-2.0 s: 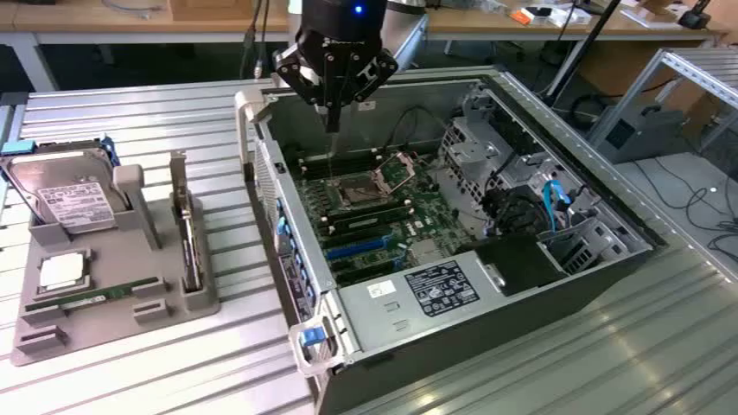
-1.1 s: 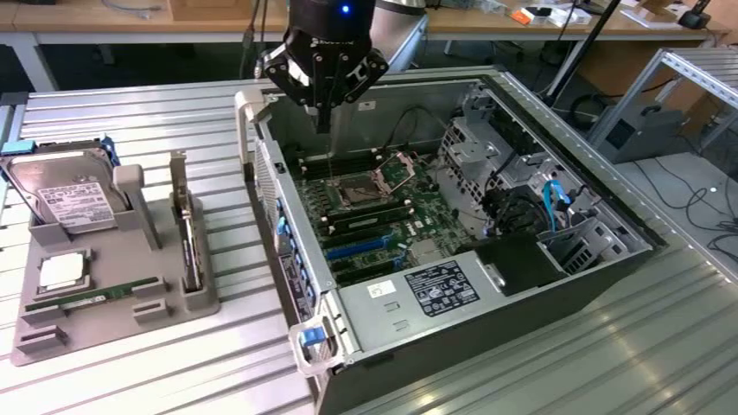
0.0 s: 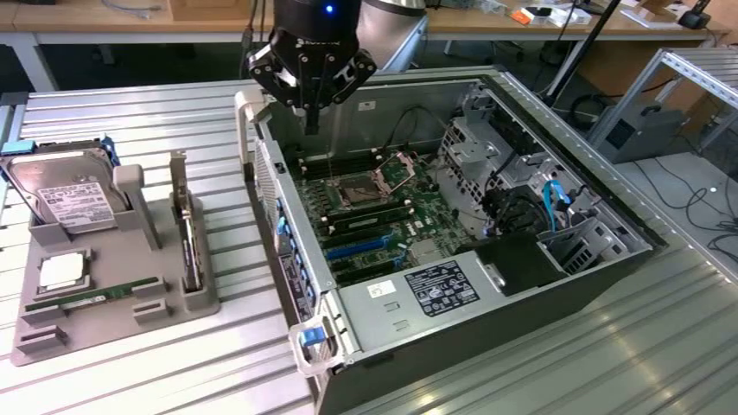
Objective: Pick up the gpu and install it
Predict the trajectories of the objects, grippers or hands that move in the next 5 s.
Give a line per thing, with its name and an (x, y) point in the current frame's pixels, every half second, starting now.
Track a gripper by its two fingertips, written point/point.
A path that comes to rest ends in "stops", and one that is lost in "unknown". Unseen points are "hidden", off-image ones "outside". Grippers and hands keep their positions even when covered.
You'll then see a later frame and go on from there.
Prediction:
gripper: (381, 123)/(380, 123) (377, 123)/(376, 123) (375, 123)/(374, 123) (373, 123)/(372, 123) (371, 123)/(371, 123) (369, 124)/(368, 124) (368, 124)/(367, 124) (365, 124)/(365, 124) stops

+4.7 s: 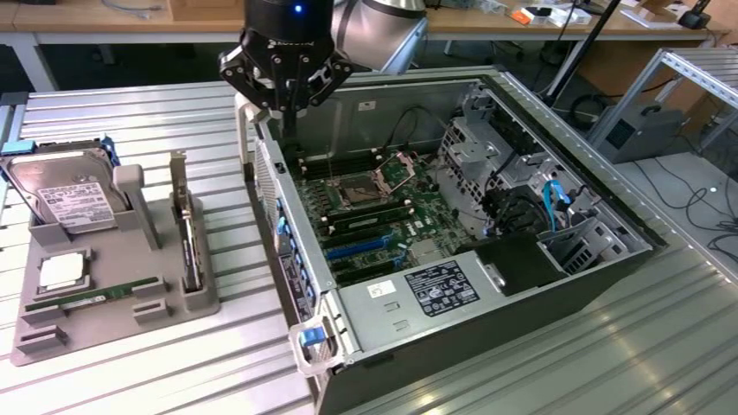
gripper: (361, 124)/(360, 124) (359, 124)/(359, 124) (357, 124)/(357, 124) (355, 125)/(355, 125) (354, 125)/(353, 125) (352, 125)/(351, 125) (350, 125)/(349, 125) (348, 125)/(347, 125) stops

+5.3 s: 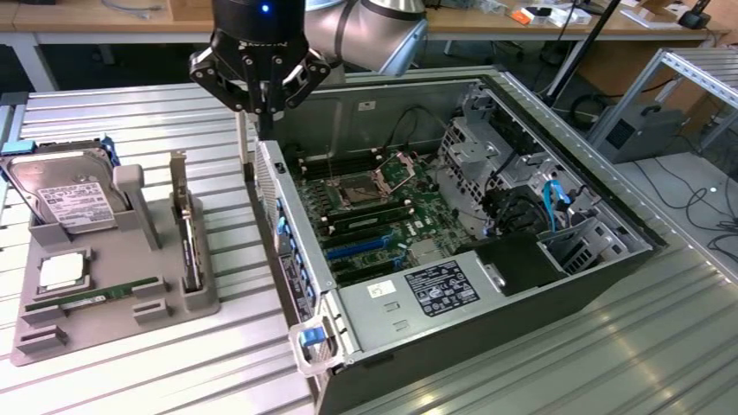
gripper: (341, 126)/(340, 126) (339, 126)/(338, 126) (337, 126)/(336, 126) (335, 126)/(335, 126) (334, 126)/(333, 126) (331, 126)/(331, 126) (329, 126)/(329, 126) (327, 127)/(327, 127) (309, 128)/(309, 128) (297, 129)/(297, 129) (291, 129)/(290, 129)

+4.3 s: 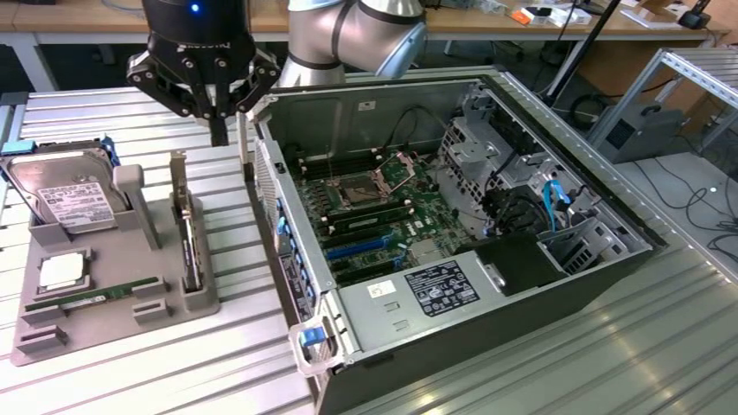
gripper: (300, 128)/(300, 128) (292, 129)/(291, 129) (290, 129)/(290, 129) (290, 129)/(290, 129) (302, 128)/(278, 129) (307, 127)/(273, 129) (305, 127)/(271, 129) (298, 128)/(264, 130) (292, 129)/(257, 130) stops

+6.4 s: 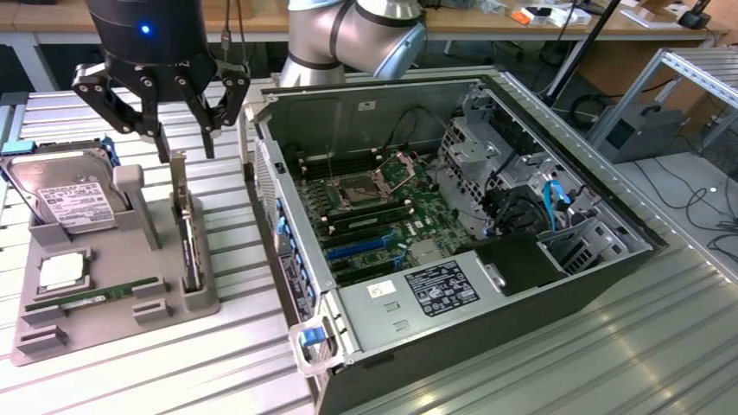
gripper: (289, 139)/(255, 141) (289, 140)/(255, 142) (289, 141)/(255, 143) (289, 142)/(255, 144) (289, 144)/(255, 146) (289, 146)/(256, 148) (290, 152)/(256, 154) (290, 155)/(257, 158) (290, 159)/(257, 161) stops

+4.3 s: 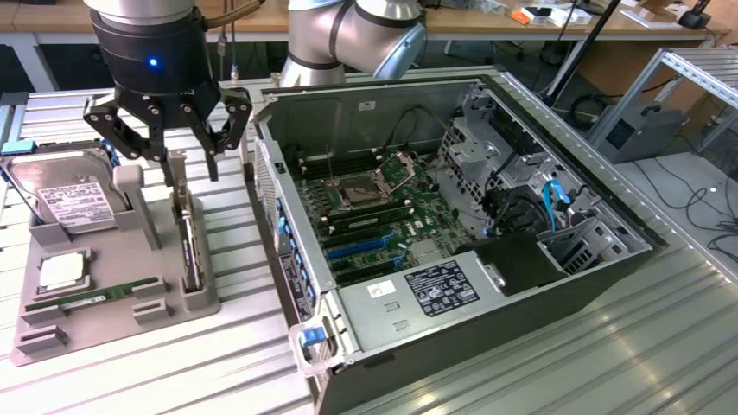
gripper: (291, 160)/(257, 163) (290, 163)/(257, 165) (290, 165)/(257, 168) (290, 167)/(257, 170) (290, 171)/(258, 173) (290, 173)/(258, 175) (290, 175)/(258, 177) (290, 177)/(258, 179) (290, 179)/(259, 181) stops

